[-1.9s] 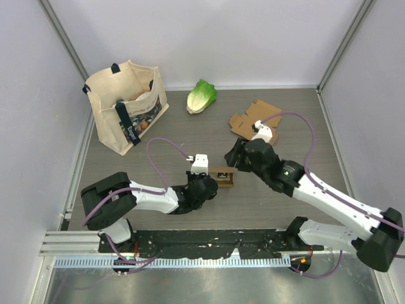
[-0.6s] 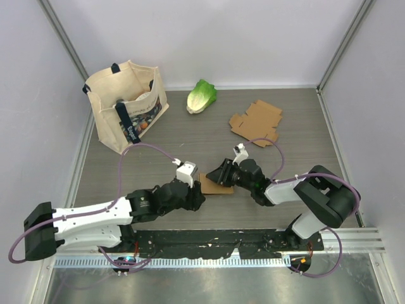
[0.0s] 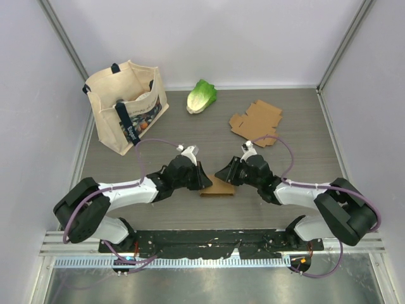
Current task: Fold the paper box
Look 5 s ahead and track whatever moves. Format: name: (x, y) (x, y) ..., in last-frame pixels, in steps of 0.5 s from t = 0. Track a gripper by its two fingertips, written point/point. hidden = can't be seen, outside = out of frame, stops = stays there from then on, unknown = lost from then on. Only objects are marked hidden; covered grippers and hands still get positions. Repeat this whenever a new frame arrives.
small folded brown cardboard box: (217, 186) (216, 189) (214, 188) (213, 188) (214, 187) (214, 186) (214, 185) (213, 183) (202, 183) (197, 189) (198, 188)
robot's left gripper: (211, 182)/(212, 182) (209, 187)/(210, 187) (207, 187)/(210, 187) (206, 186)/(210, 186) (193, 176)/(207, 176) (191, 186)/(205, 182) (198, 188)/(207, 182) (202, 184)/(205, 181) (191, 187)/(193, 182) (187, 195)/(188, 189) (187, 195)/(188, 190)
robot's right gripper: (215, 175)/(218, 176) (220, 189)/(223, 189) (224, 184)/(228, 185) (227, 186)/(233, 186) (229, 182)/(230, 183) (229, 182)/(230, 182) (230, 181)/(231, 181) (229, 182)/(237, 183) (204, 206)/(216, 191) (202, 200)/(212, 183) (195, 198)/(203, 183)

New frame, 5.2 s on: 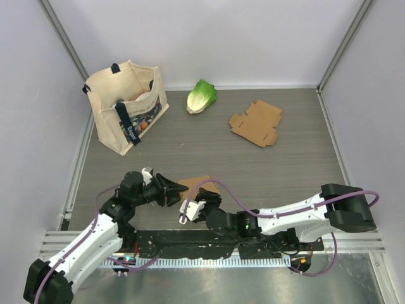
small folded brown cardboard box: (199, 188) (209, 193) (217, 197) (216, 198) (215, 199) (216, 199) (216, 199) (216, 199) (216, 199) (214, 197) (214, 196)
robot's left gripper: (186, 194)/(187, 188) (172, 184)/(180, 177) (185, 183)/(193, 185) (195, 177)/(202, 180) (200, 177)/(205, 180) (194, 182)/(202, 185) (199, 179)/(204, 181) (203, 181)/(205, 181) (204, 181)/(204, 182) (200, 181)/(200, 181) (198, 182)/(198, 182)
robot's right gripper: (195, 197)/(200, 187) (206, 195)/(210, 189) (212, 197)/(216, 192) (210, 198)/(214, 193) (210, 198)/(214, 193) (211, 198)/(215, 193) (211, 198)/(215, 193) (211, 198)/(215, 193) (211, 196)/(215, 191) (209, 195)/(214, 190) (210, 193)/(216, 186)

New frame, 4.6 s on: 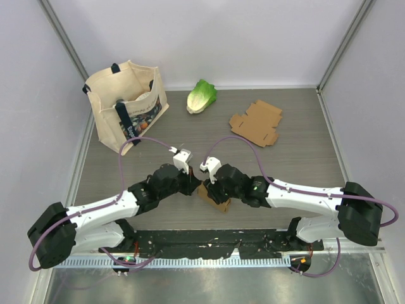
robot's right gripper: (209, 194)/(214, 189) (210, 193)/(219, 184) (222, 189)/(237, 185) (232, 194)/(238, 193) (234, 193)/(234, 193) (234, 193)/(234, 193) (232, 193)/(232, 193) (225, 196)/(235, 196) (222, 183)/(233, 197) (221, 182)/(226, 197) (220, 184)/(223, 193)

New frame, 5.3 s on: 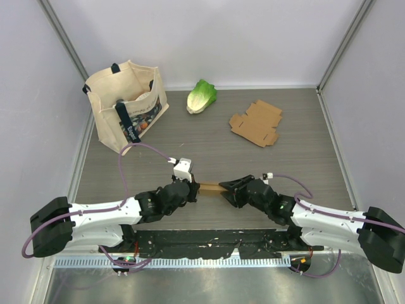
small folded brown cardboard box: (215, 189) (215, 186) (215, 186) (218, 186) (218, 186) (219, 192) (217, 198) (192, 186) (154, 162) (152, 163) (151, 159)
robot's left gripper: (199, 185)/(199, 185) (188, 194)/(199, 198) (191, 174)/(198, 175) (205, 180)/(206, 180) (207, 181)/(207, 181) (200, 189)/(205, 190) (187, 189)/(201, 187) (180, 189)/(190, 184) (138, 171)/(144, 161) (120, 154)/(130, 141) (214, 169)/(227, 172)
robot's right gripper: (221, 184)/(222, 192) (220, 182)/(221, 189) (220, 184)/(221, 187) (222, 184)/(223, 187) (231, 179)/(242, 183) (233, 190)/(237, 190) (228, 195)/(239, 197) (203, 188)/(212, 189) (154, 151)/(163, 151) (175, 139)/(191, 139) (279, 125)/(287, 134)

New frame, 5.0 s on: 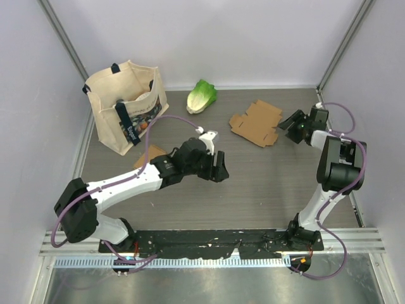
flat brown cardboard box blank: (256, 123) (251, 126) (244, 137) (241, 145) (242, 148) (241, 149) (229, 160) (221, 176) (219, 180) (216, 181) (213, 182)
robot's left gripper: (215, 170)/(228, 174) (213, 159)/(229, 155) (212, 169)/(223, 158) (217, 164)/(228, 154) (217, 161)/(228, 152) (226, 160)/(228, 158) (212, 163)/(212, 163) (200, 175)/(200, 175) (197, 184)/(197, 184) (184, 169)/(194, 175) (179, 167)/(191, 166)
robot's right gripper: (278, 126)/(286, 134) (264, 145)/(265, 146) (255, 154)/(255, 155) (256, 159)/(256, 159) (255, 160)/(255, 160) (254, 164)/(253, 167) (230, 149)/(245, 150) (221, 141)/(228, 128) (218, 164)/(219, 153) (215, 168)/(215, 168) (224, 164)/(224, 164)

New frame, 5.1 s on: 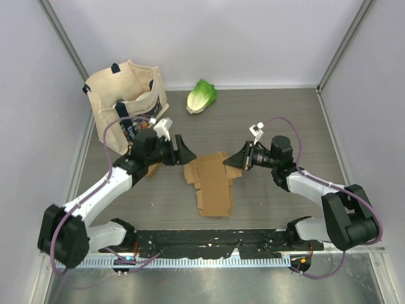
flat brown cardboard box blank: (213, 182) (211, 184) (213, 184) (214, 184) (214, 182) (215, 185) (216, 188) (216, 191) (216, 190) (214, 187) (212, 185)
robot's left gripper: (184, 157)/(196, 156) (196, 154)/(205, 156) (185, 167)/(195, 166) (176, 163)/(188, 163) (187, 175)/(190, 174) (190, 176)/(190, 176) (193, 180)/(193, 180) (193, 182)/(193, 182) (194, 182)/(194, 182) (176, 165)/(189, 165) (194, 153)/(195, 153)
robot's right gripper: (224, 162)/(224, 162) (223, 162)/(223, 162) (224, 161)/(225, 161) (226, 160)/(226, 160) (227, 160)/(227, 160) (218, 142)/(229, 135) (213, 162)/(215, 157) (211, 169)/(213, 163) (208, 167)/(210, 162) (209, 167)/(210, 167) (212, 159)/(212, 159)

